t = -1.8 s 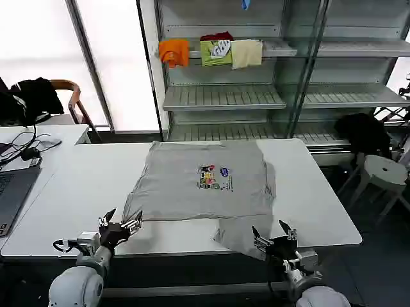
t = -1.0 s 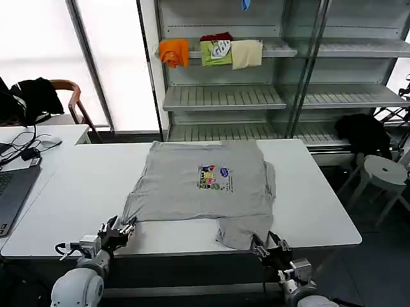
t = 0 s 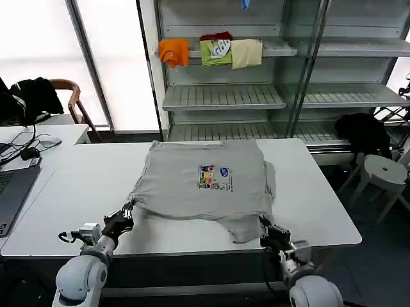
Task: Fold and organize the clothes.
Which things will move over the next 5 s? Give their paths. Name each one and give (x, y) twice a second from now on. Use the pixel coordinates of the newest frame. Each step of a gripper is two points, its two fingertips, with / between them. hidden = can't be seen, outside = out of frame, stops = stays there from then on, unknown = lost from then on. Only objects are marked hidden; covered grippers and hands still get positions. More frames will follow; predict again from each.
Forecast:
gray printed shirt: (206, 185) (205, 178) (204, 170) (205, 168) (205, 168) (205, 168) (205, 168) (204, 168) (202, 172) (197, 182) (192, 191)
robot's left gripper: (132, 199)/(132, 199) (137, 172)/(137, 172) (137, 167)/(138, 167) (130, 168)/(149, 167) (125, 169)/(144, 168) (126, 179)/(146, 180) (128, 183)/(147, 184) (139, 188)/(139, 188) (138, 187)/(138, 187) (132, 191)/(132, 191) (118, 212)/(118, 212)
robot's right gripper: (259, 203)/(259, 203) (253, 168)/(253, 168) (248, 161)/(248, 161) (240, 162)/(258, 159) (251, 160)/(270, 158) (257, 177)/(277, 174) (268, 188)/(268, 188) (265, 191)/(265, 191) (263, 195)/(263, 195) (263, 203)/(263, 203) (262, 210)/(262, 210)

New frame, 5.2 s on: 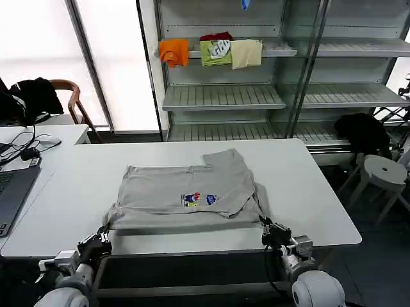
gray printed shirt: (190, 195) (186, 203) (185, 205) (184, 205) (184, 205) (183, 204) (183, 204) (182, 203) (181, 203) (180, 203) (179, 206)
robot's left gripper: (109, 221)/(109, 221) (88, 234)/(114, 230) (81, 221)/(107, 217) (98, 184)/(122, 183) (117, 164)/(138, 165) (121, 165)/(140, 166) (121, 168)/(131, 169) (126, 174)/(126, 174) (128, 173)/(128, 173) (124, 164)/(124, 164) (119, 172)/(119, 172)
robot's right gripper: (260, 215)/(260, 215) (248, 226)/(270, 221) (255, 206)/(278, 203) (240, 172)/(261, 169) (228, 153)/(246, 151) (228, 156)/(245, 154) (229, 160)/(243, 158) (234, 164)/(234, 164) (233, 157)/(233, 157) (226, 150)/(226, 150) (230, 168)/(230, 168)

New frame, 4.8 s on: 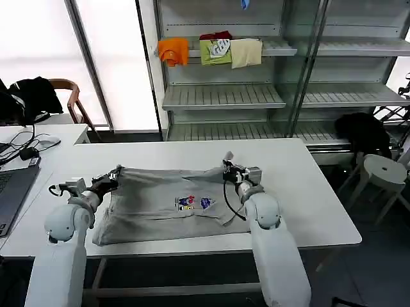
gray printed shirt: (179, 204) (179, 210) (180, 213) (181, 214) (182, 214) (183, 214) (184, 214) (179, 213) (145, 208) (110, 202) (137, 205)
robot's left gripper: (120, 166)/(120, 166) (121, 183)/(121, 183) (119, 190)/(119, 190) (110, 198)/(129, 199) (104, 197)/(124, 199) (98, 204)/(120, 204) (108, 211)/(108, 211) (114, 213)/(114, 213) (94, 197)/(94, 197) (45, 168)/(45, 168) (110, 168)/(110, 168)
robot's right gripper: (225, 160)/(225, 160) (239, 177)/(239, 177) (245, 188)/(245, 188) (236, 198)/(256, 192) (249, 198)/(269, 192) (262, 182)/(285, 179) (266, 168)/(289, 167) (272, 164)/(295, 165) (275, 163)/(298, 163) (274, 166)/(297, 167) (273, 171)/(296, 172)

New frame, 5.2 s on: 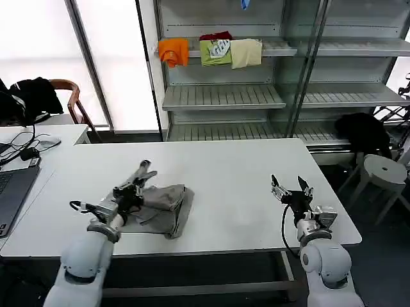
gray printed shirt: (149, 207) (149, 209) (150, 209) (151, 209) (151, 209) (151, 209) (152, 209) (133, 205) (109, 199) (84, 194) (126, 193)
robot's left gripper: (138, 174)/(138, 174) (162, 183)/(183, 192) (179, 193)/(199, 201) (146, 178)/(169, 182) (109, 189)/(130, 190) (113, 202)/(119, 201) (121, 206)/(121, 206) (104, 194)/(104, 194) (32, 155)/(32, 155) (61, 161)/(62, 161) (146, 177)/(147, 178)
robot's right gripper: (274, 173)/(297, 174) (273, 175)/(294, 176) (271, 177)/(293, 178) (268, 176)/(289, 177) (265, 177)/(286, 178) (265, 180)/(286, 181) (266, 180)/(287, 181) (269, 179)/(291, 180) (267, 180)/(288, 181) (271, 187)/(292, 188) (274, 188)/(295, 189)

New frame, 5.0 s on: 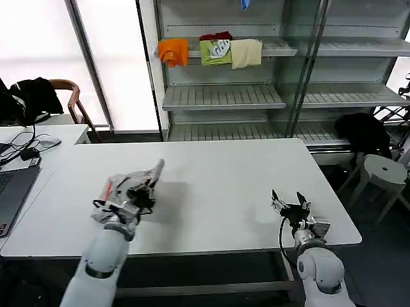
gray printed shirt: (126, 193) (170, 193) (172, 193) (172, 193) (173, 193) (184, 192) (201, 191) stops
robot's left gripper: (146, 177)/(147, 178) (189, 171)/(209, 179) (164, 158)/(186, 163) (119, 169)/(142, 168) (109, 175)/(131, 172) (103, 179)/(125, 175) (102, 182)/(124, 178) (100, 183)/(122, 180) (100, 179)/(122, 176) (101, 176)/(123, 175) unknown
robot's right gripper: (274, 188)/(295, 189) (265, 184)/(286, 185) (226, 184)/(245, 184) (198, 190)/(211, 191) (201, 193)/(201, 193) (211, 188)/(211, 188) (226, 183)/(243, 186) (255, 188)/(276, 185) (294, 183)/(318, 178) (306, 181)/(331, 177) unknown

